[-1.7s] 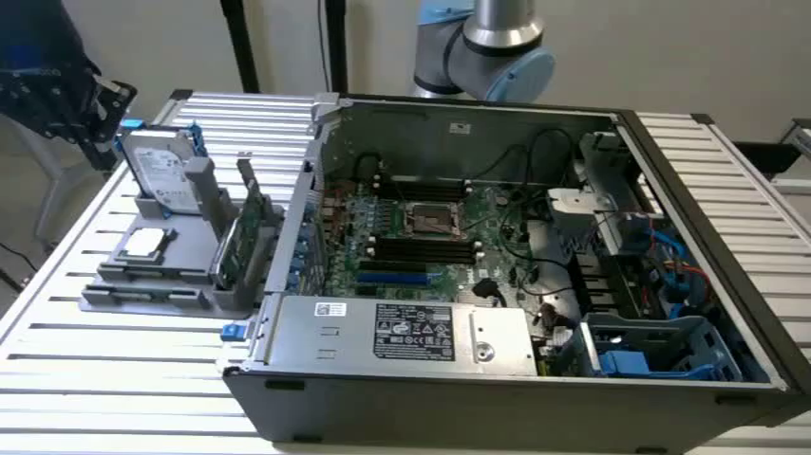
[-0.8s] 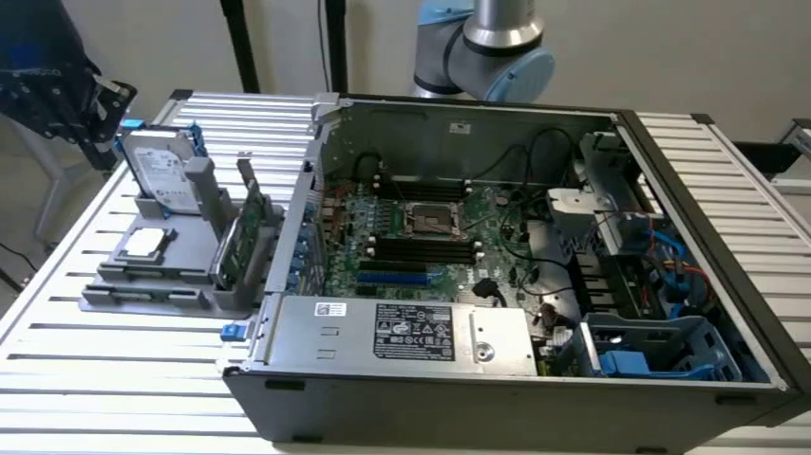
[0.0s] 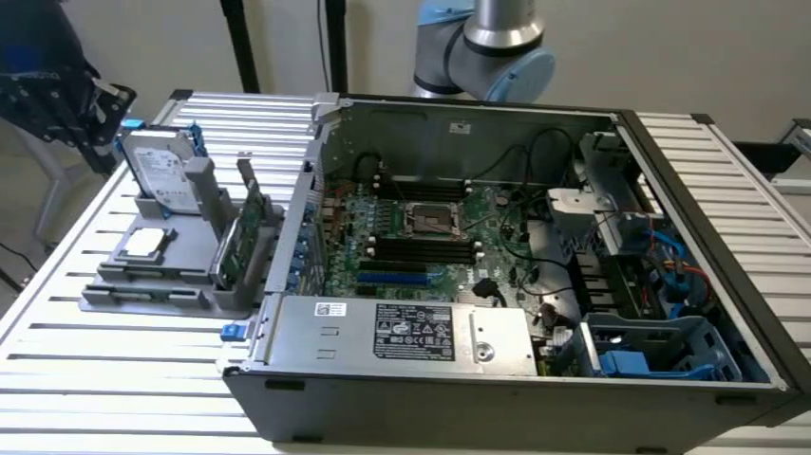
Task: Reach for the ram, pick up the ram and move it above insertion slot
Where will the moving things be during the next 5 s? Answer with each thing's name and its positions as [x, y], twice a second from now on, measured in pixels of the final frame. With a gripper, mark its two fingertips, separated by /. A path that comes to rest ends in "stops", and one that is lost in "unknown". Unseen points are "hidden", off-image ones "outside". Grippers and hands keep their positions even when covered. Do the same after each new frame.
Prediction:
gripper: [107, 168]/[107, 168] [112, 174]/[111, 174] [112, 184]/[112, 184] [111, 198]/[111, 198] [111, 208]/[110, 208] stops

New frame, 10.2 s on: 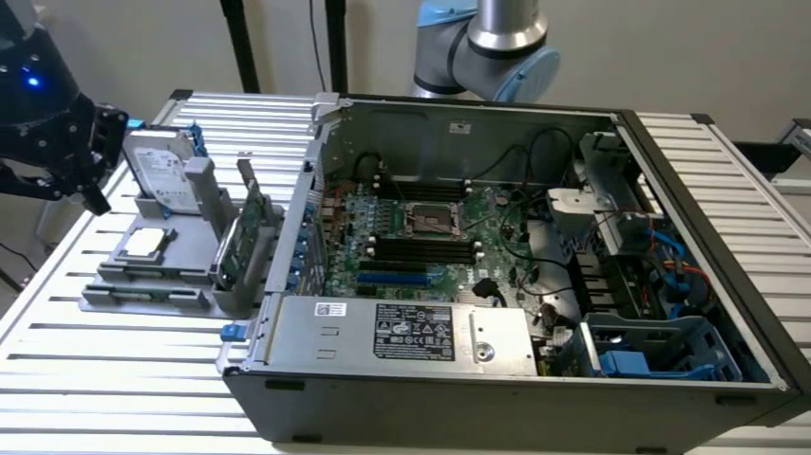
gripper: [101, 211]/[101, 212] [101, 211]/[101, 211] [101, 210]/[101, 210] [100, 209]/[100, 210] [103, 209]/[103, 210] [104, 210]/[103, 210] [103, 210]/[103, 210] [105, 210]/[105, 211] [107, 210]/[106, 211] [111, 203]/[102, 220] [117, 202]/[101, 230]

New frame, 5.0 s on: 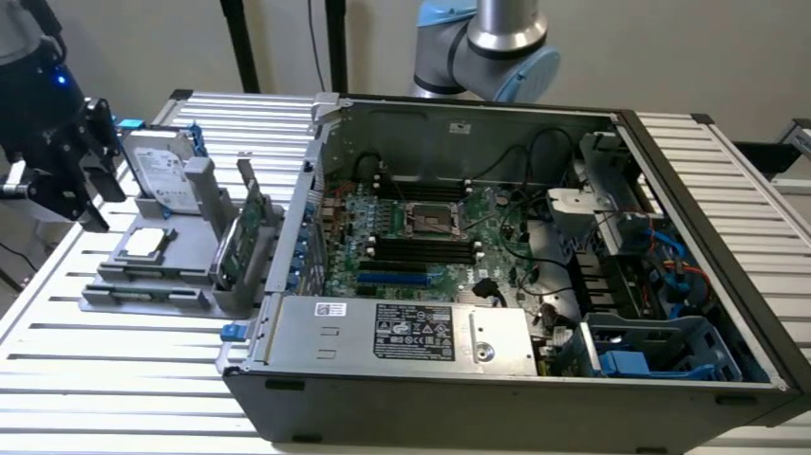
gripper: [117, 202]/[101, 230] [120, 209]/[104, 237] [123, 216]/[108, 244] [125, 223]/[111, 252] [128, 230]/[114, 258] [132, 235]/[118, 264] [135, 241]/[121, 269] [137, 246]/[123, 274] [140, 251]/[126, 279] [143, 257]/[129, 285] [145, 263]/[131, 291]

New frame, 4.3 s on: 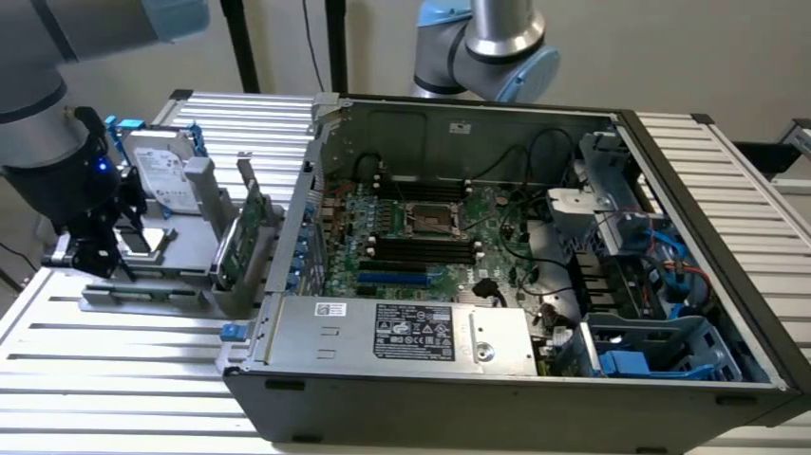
gripper: [142, 255]/[128, 282] [144, 261]/[130, 289] [146, 267]/[133, 295] [148, 273]/[135, 301] [152, 277]/[138, 305] [155, 281]/[142, 309] [156, 285]/[145, 309] [155, 292]/[150, 304] stops

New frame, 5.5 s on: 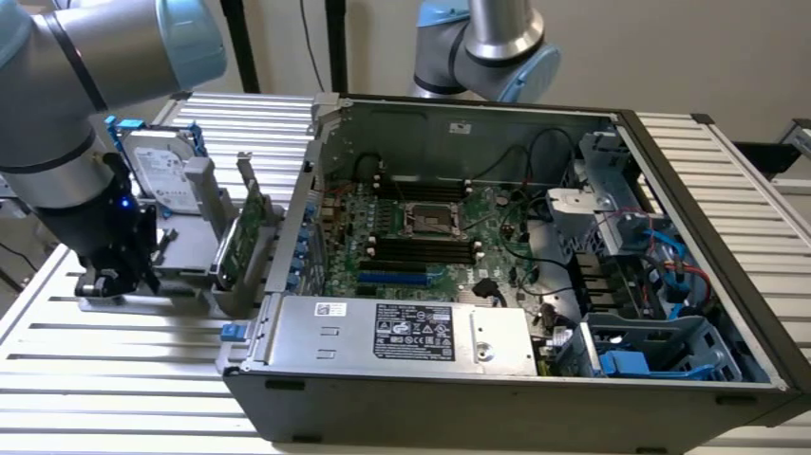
green RAM stick: [139, 289] [131, 278] [122, 266] [115, 254] [112, 241] [112, 227] [116, 212] [131, 201] [149, 192] [167, 185] [185, 178]
gripper: [151, 293]/[150, 295] [144, 282]/[143, 284] [137, 270]/[136, 272] [130, 258]/[129, 260] [127, 244]/[126, 246] [126, 230]/[125, 232] [133, 214]/[131, 217] [149, 202]/[148, 204] [170, 193]/[169, 195] [190, 184]/[189, 187] [211, 177]/[210, 179]

